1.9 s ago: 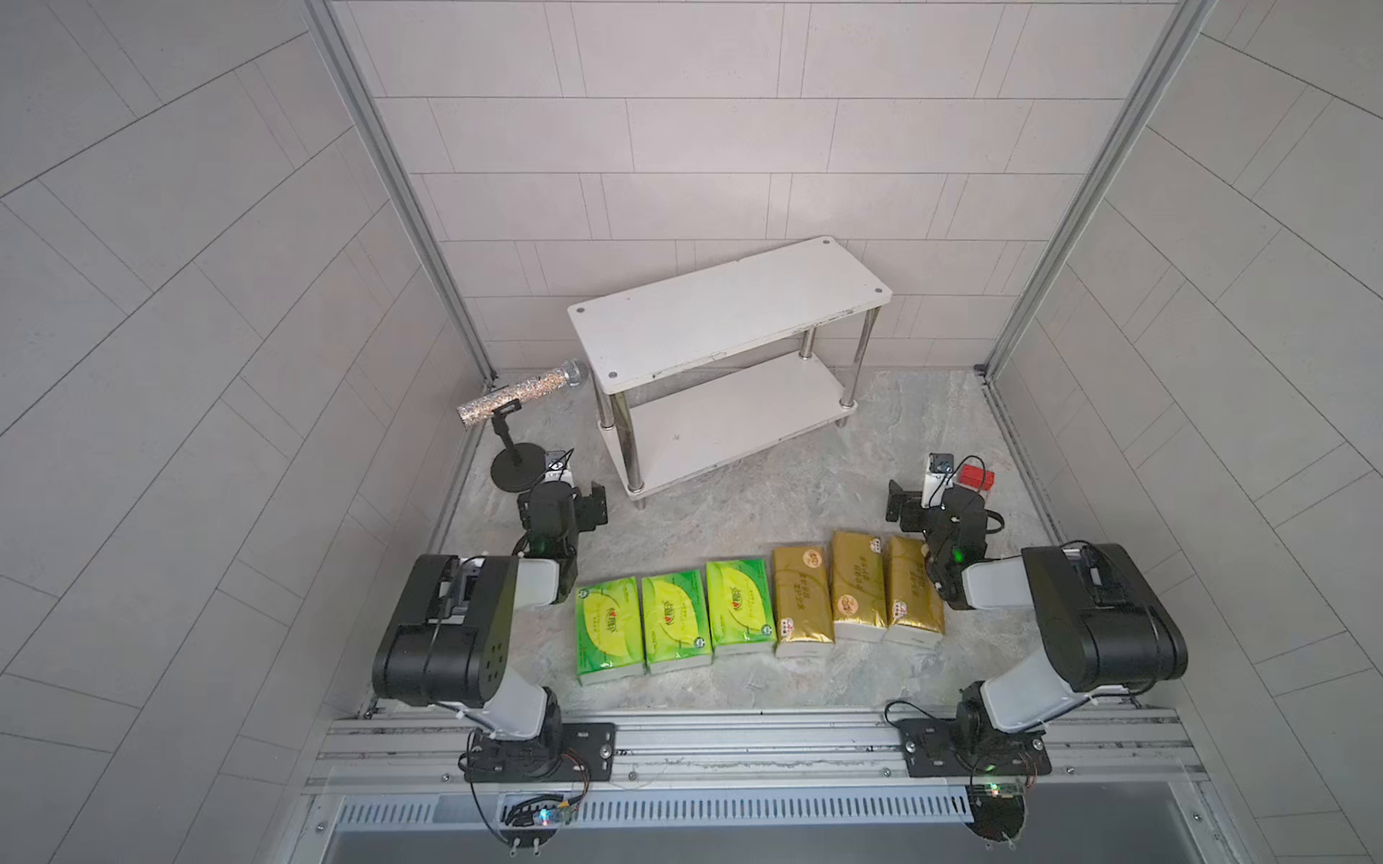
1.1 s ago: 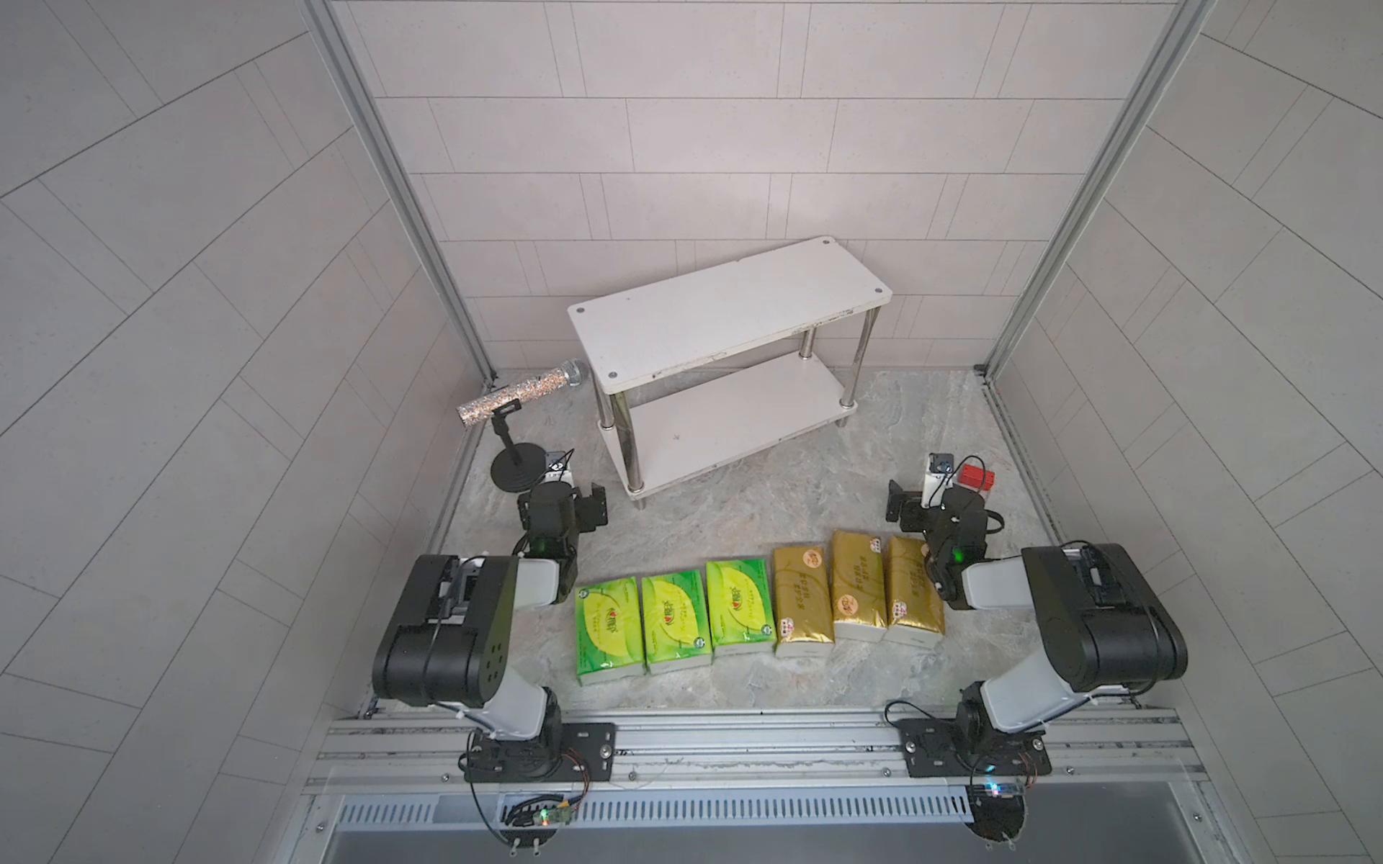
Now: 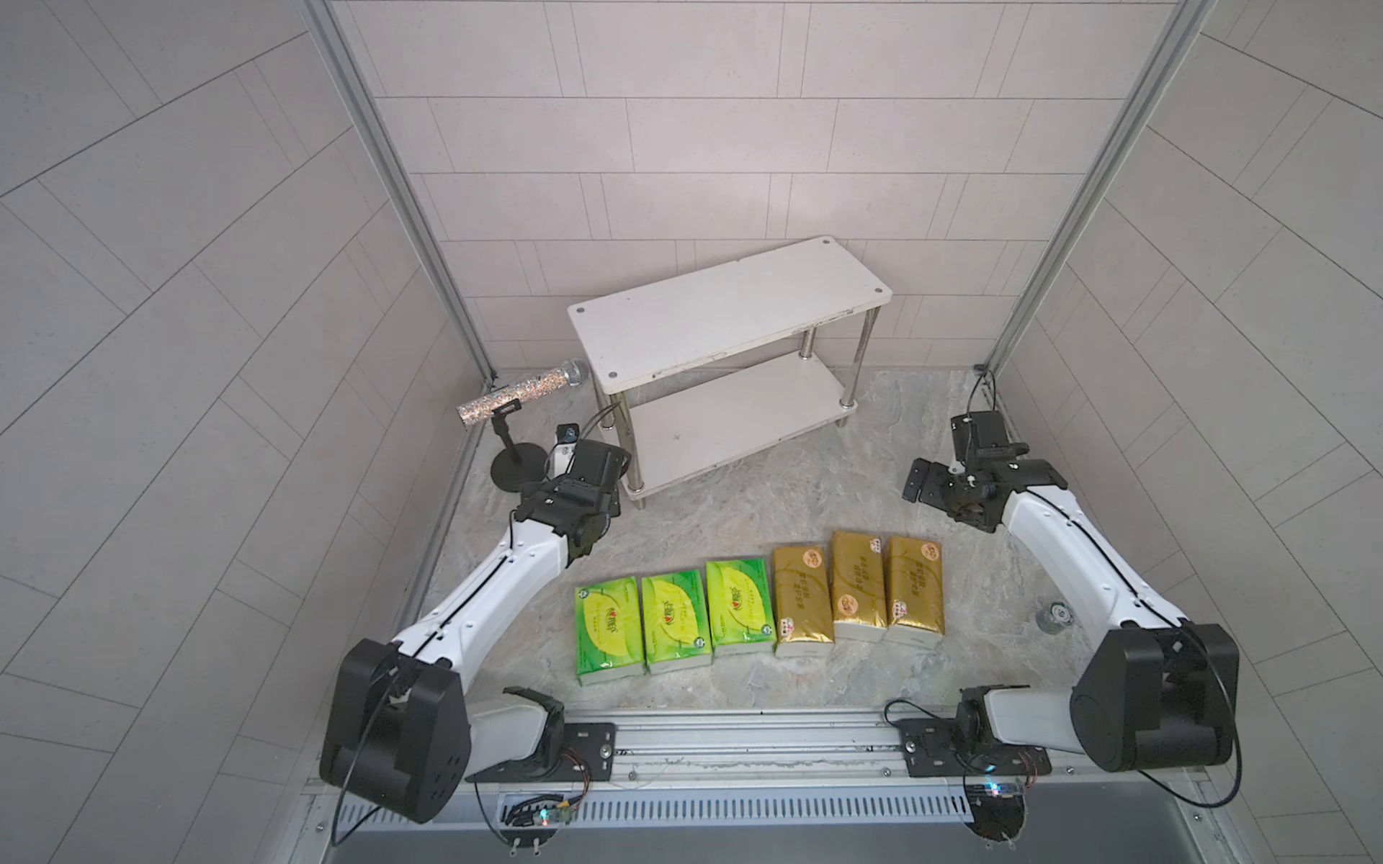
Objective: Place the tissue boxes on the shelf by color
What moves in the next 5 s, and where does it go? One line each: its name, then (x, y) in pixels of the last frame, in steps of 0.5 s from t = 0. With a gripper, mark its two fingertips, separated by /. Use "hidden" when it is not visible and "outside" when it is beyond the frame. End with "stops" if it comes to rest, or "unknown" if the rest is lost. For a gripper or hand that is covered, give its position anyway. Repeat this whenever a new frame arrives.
gold tissue pack: (916, 590) (916, 589) (915, 588) (914, 588) (895, 495) (875, 477) stops
left gripper: (596, 505)/(616, 503) (591, 523)/(612, 520) (586, 541)/(609, 536) (581, 559)/(605, 553) stops
right gripper: (910, 486)/(931, 495) (904, 510)/(926, 518) (898, 535)/(921, 542) (892, 559)/(916, 566) (877, 475)/(899, 477) (856, 471)/(877, 469) (858, 485)/(882, 480) (860, 497)/(886, 490) stops

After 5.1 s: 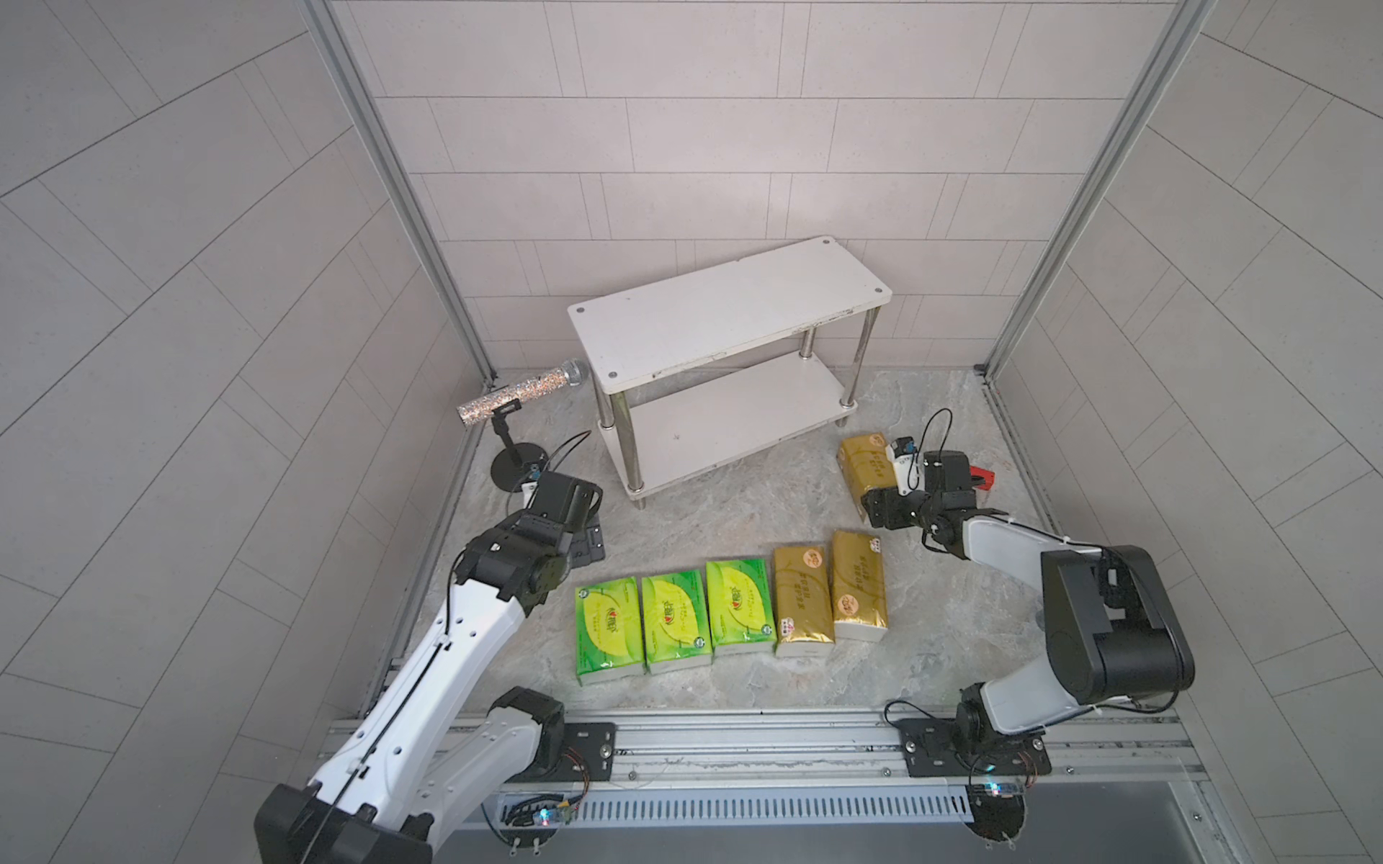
gold tissue pack: (871, 475) (870, 470) (863, 461) (834, 431) (810, 409) (798, 399) (795, 387) (802, 382) stops
right gripper: (867, 503)/(888, 499) (868, 496)/(889, 491) (863, 484)/(885, 477) (837, 453)/(859, 445) (814, 428)/(836, 419) (802, 415)/(824, 406) (797, 404)/(819, 395) (804, 397)/(826, 389) (802, 400)/(823, 391) (804, 408)/(830, 400) (812, 401)/(833, 394)

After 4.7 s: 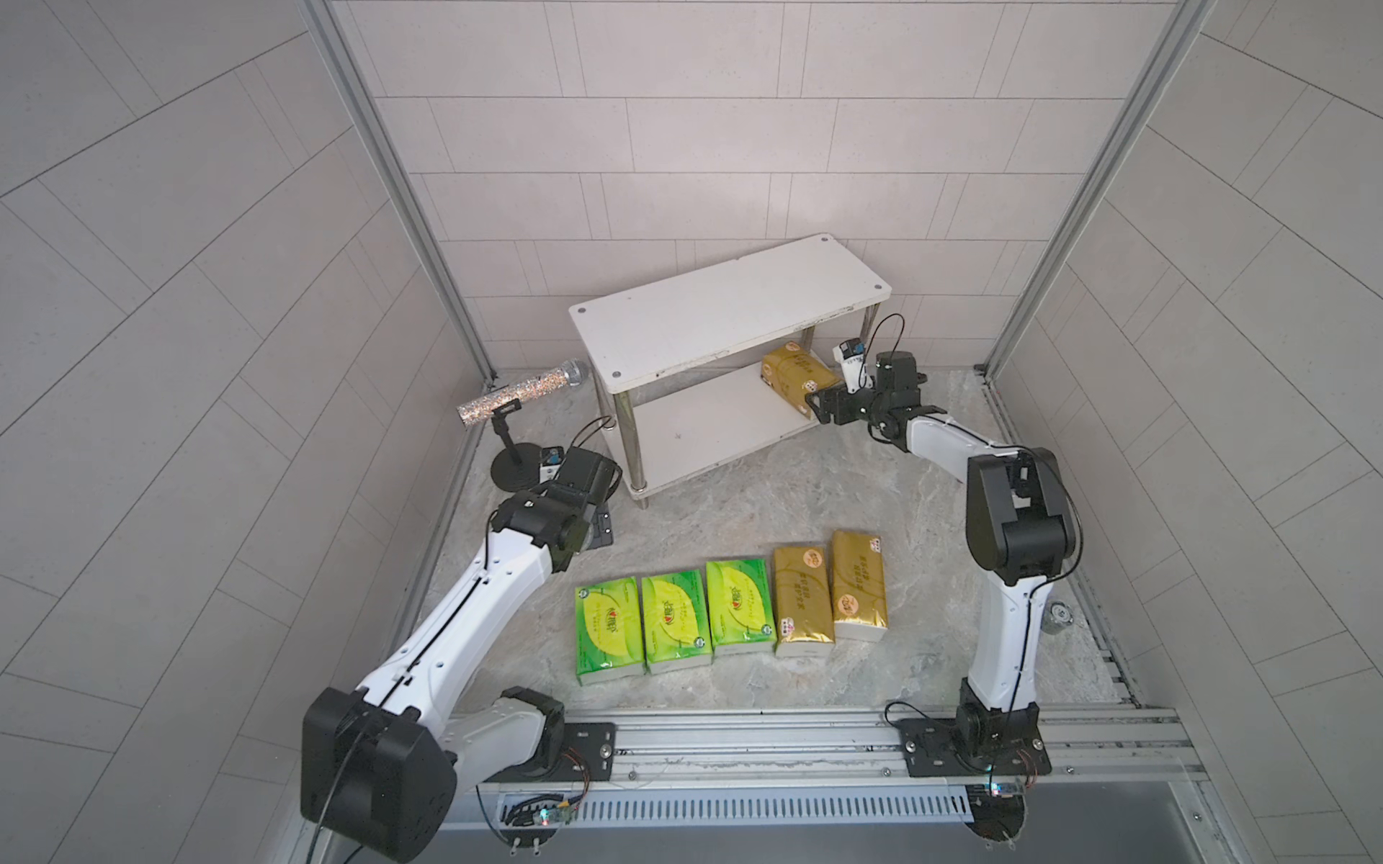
gold tissue pack: (858, 585) (858, 585) (858, 585) (858, 585) (858, 585) (858, 585) (858, 585) (858, 585) (858, 585) (844, 547) (828, 503)
right gripper: (810, 400)/(832, 393) (814, 402)/(834, 395) (817, 400)/(836, 395) (811, 398)/(833, 393) (807, 399)/(831, 393) (815, 407)/(839, 401) (843, 448)/(867, 448) (853, 526)/(876, 528) (845, 580)/(869, 582) (829, 545)/(853, 545) (812, 501)/(836, 499)

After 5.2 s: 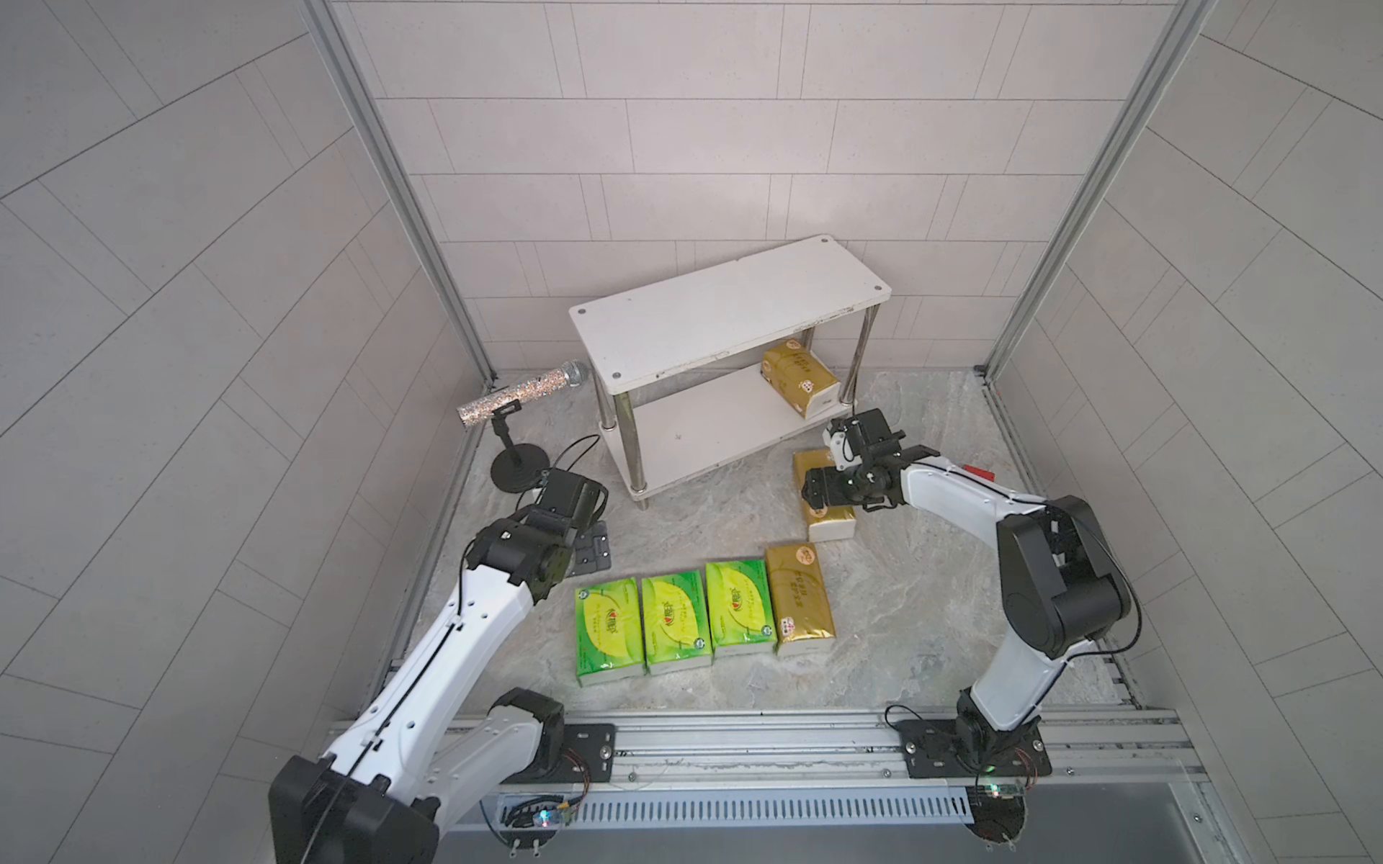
gold tissue pack: (823, 495) (823, 492) (823, 492) (821, 491) (819, 491) (819, 492) (826, 482) (816, 464) (776, 445) (756, 426) (741, 413)
right gripper: (806, 492)/(832, 490) (816, 508)/(842, 505) (812, 524)/(838, 520) (809, 521)/(834, 517) (807, 517)/(831, 515) (809, 518)/(832, 514) (819, 513)/(841, 509) (809, 498)/(832, 492) (776, 477)/(800, 469) (754, 451)/(778, 443) (739, 434)/(761, 426)

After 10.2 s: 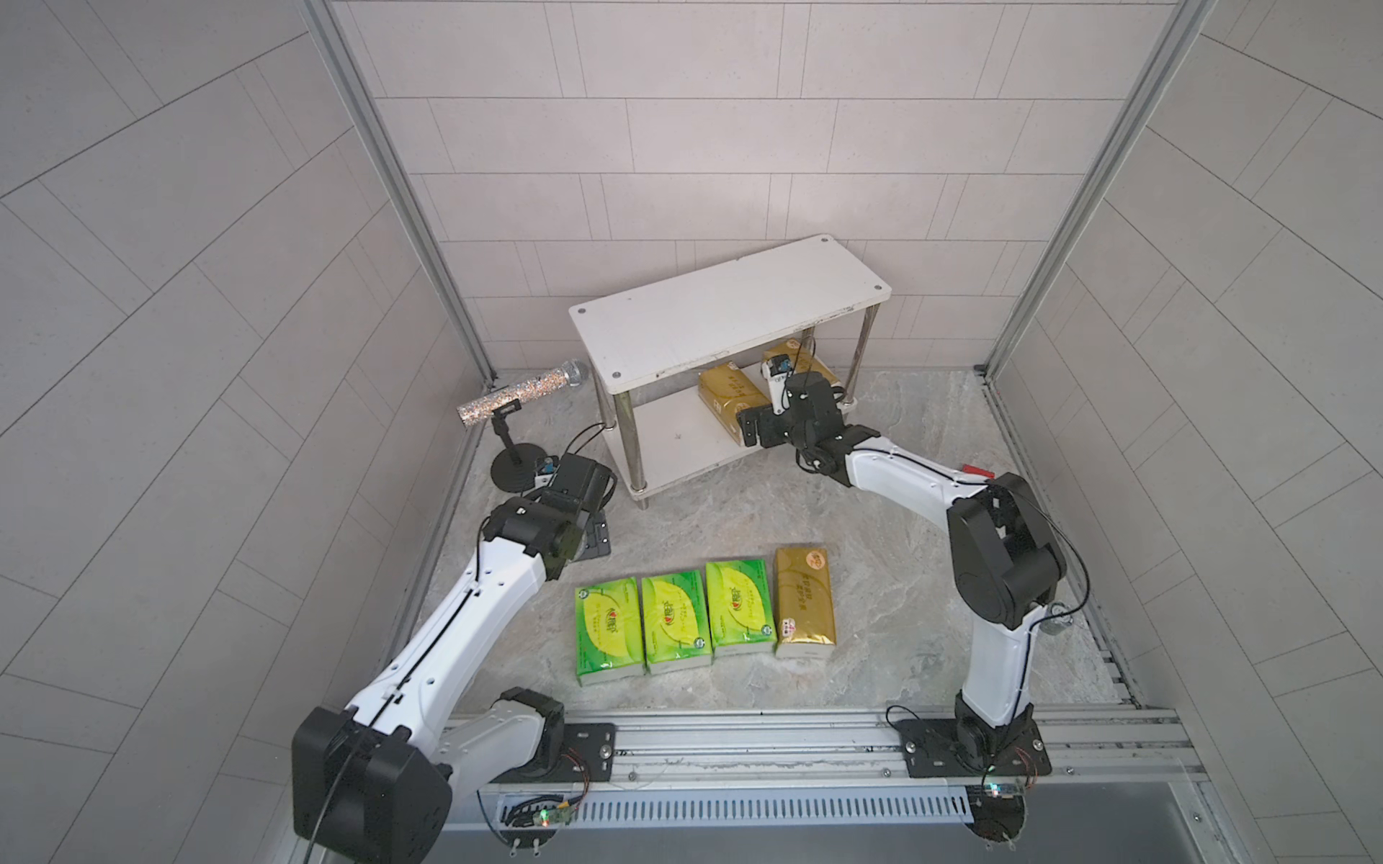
gold tissue pack: (806, 600) (806, 600) (806, 600) (807, 583) (807, 541) (786, 516) stops
right gripper: (741, 421)/(767, 415) (783, 473)/(809, 469) (792, 560)/(819, 560) (787, 585)/(815, 584) (790, 543)/(816, 540) (771, 522)/(797, 515) (780, 543)/(806, 534) (771, 545)/(797, 538) (768, 551)/(792, 545) (772, 556)/(796, 549) (777, 562)/(801, 554)

